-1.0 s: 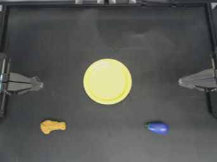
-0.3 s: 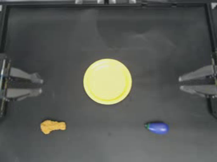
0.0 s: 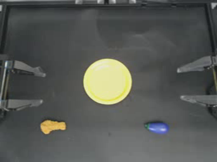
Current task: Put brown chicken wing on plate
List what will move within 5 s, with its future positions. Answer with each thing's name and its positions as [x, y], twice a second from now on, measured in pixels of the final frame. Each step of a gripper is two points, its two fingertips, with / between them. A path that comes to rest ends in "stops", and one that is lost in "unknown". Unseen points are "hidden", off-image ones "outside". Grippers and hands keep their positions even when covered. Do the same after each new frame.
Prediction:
brown chicken wing: [53, 126] [53, 126] [53, 126] [53, 126] [53, 126] [53, 126] [53, 127] [53, 127] [61, 110] [72, 87] [93, 79]
robot's left gripper: [42, 73]/[37, 103] [42, 79]/[38, 106] [47, 95]/[45, 120] [48, 106]/[49, 130] [52, 113]/[52, 137] [52, 116]/[53, 140] [51, 119]/[54, 141] [52, 123]/[54, 142] [60, 110]/[62, 129] [69, 77]/[72, 97] [94, 69]/[95, 88]

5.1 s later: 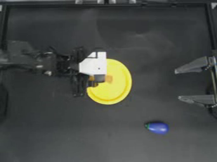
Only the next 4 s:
brown chicken wing: [99, 79] [106, 79] [109, 81] stops
robot's left gripper: [98, 68]/[99, 87] [107, 69]/[108, 87] [109, 71]/[110, 89] [109, 70]/[110, 90] [109, 59]/[111, 81] [101, 56]/[102, 81] [85, 65]/[85, 92] [75, 76]/[72, 104] unknown

